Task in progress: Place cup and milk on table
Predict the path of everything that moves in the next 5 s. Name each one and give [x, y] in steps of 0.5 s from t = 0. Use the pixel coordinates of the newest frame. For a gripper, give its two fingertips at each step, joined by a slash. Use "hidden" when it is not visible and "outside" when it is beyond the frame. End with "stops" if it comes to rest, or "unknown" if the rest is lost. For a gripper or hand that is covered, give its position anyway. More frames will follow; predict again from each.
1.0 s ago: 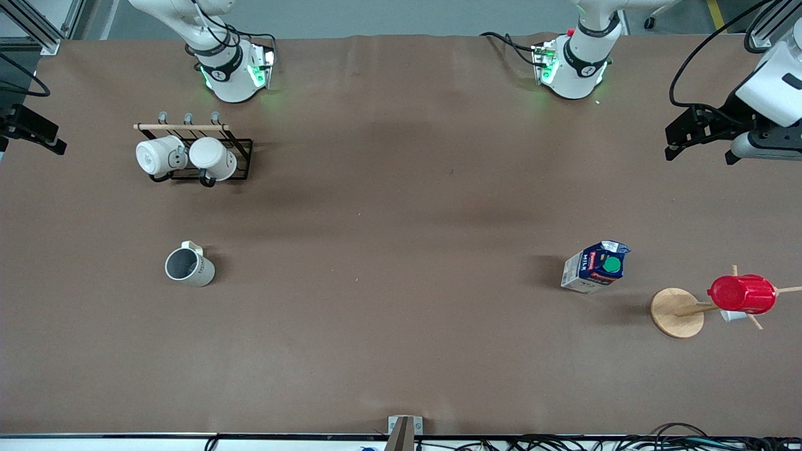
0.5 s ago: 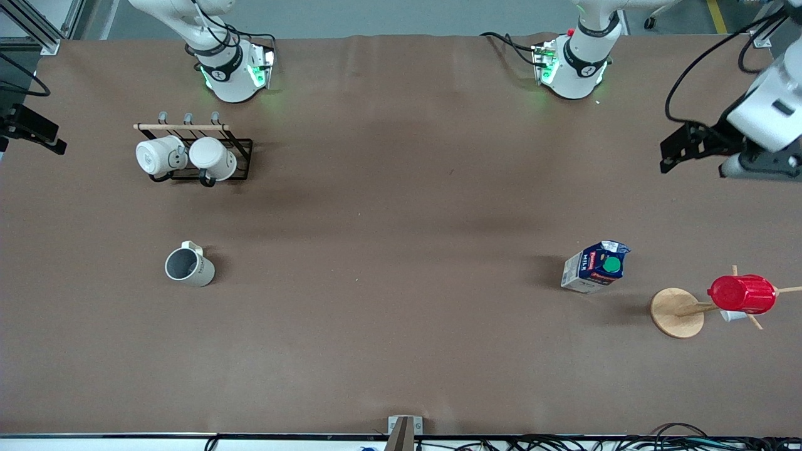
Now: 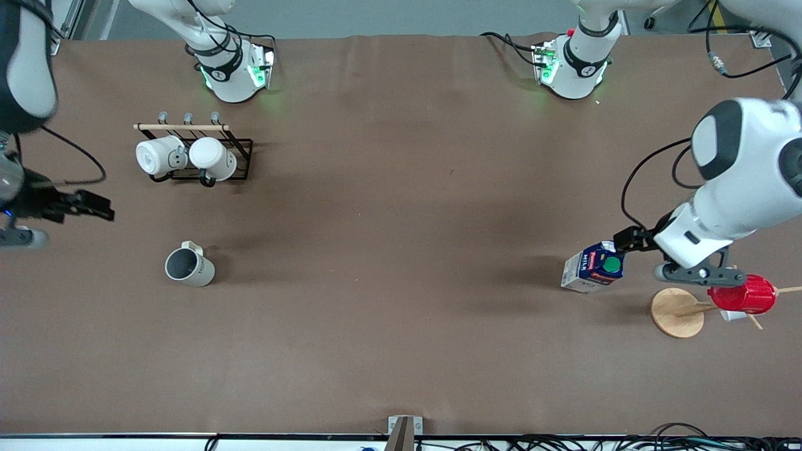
grey mug: [189, 264] [189, 264] [189, 264] [202, 264] [236, 264] [271, 264] [328, 260] [384, 252] [408, 244] stops
blue and white milk carton: [594, 267] [594, 267] [594, 268] [594, 266] [593, 259] [593, 252] [594, 249] [590, 248] [576, 244] [525, 245] [476, 248]
robot's left gripper: [620, 249]/[665, 252] [597, 253]/[636, 258] [601, 253]/[624, 257] [613, 252]/[629, 254] [613, 239]/[629, 243] [604, 231]/[620, 235] [606, 229]/[623, 233] [607, 229]/[623, 233] [594, 228]/[610, 231] [531, 229]/[546, 230] [478, 241]/[493, 241]
robot's right gripper: [65, 219]/[111, 217] [118, 263]/[157, 256] [146, 276]/[181, 267] [162, 276]/[181, 270] [172, 272]/[174, 271] [225, 273]/[227, 273] [312, 266]/[314, 265] [380, 251]/[382, 251] [400, 242]/[401, 242] [396, 246]/[401, 245] [377, 251]/[407, 245]

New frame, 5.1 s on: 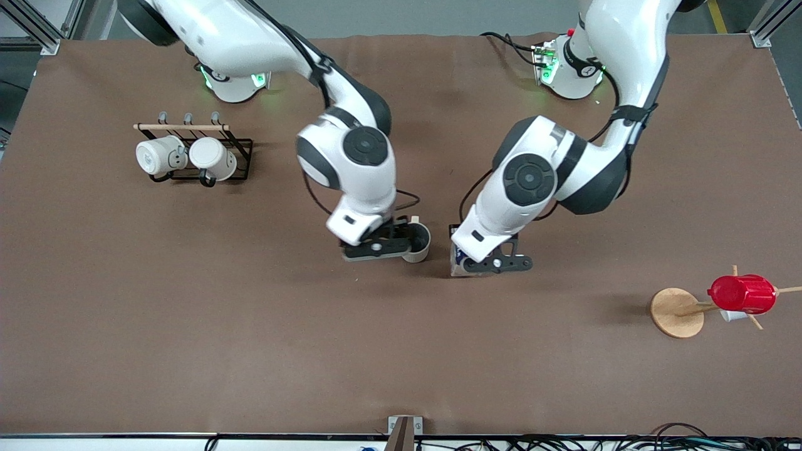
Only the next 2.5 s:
blue and white milk carton: [466, 249] [452, 240] stops
robot's left gripper: [468, 239]/[482, 238] [450, 229]/[463, 228] [446, 228]/[461, 227] [442, 228]/[460, 226] [461, 240]/[501, 234] [615, 219]/[670, 213]
robot's right gripper: [354, 249]/[392, 245] [195, 241]/[242, 254] [53, 202]/[103, 216] outside/[49, 169] [10, 158]/[59, 171] [13, 159]/[62, 171]

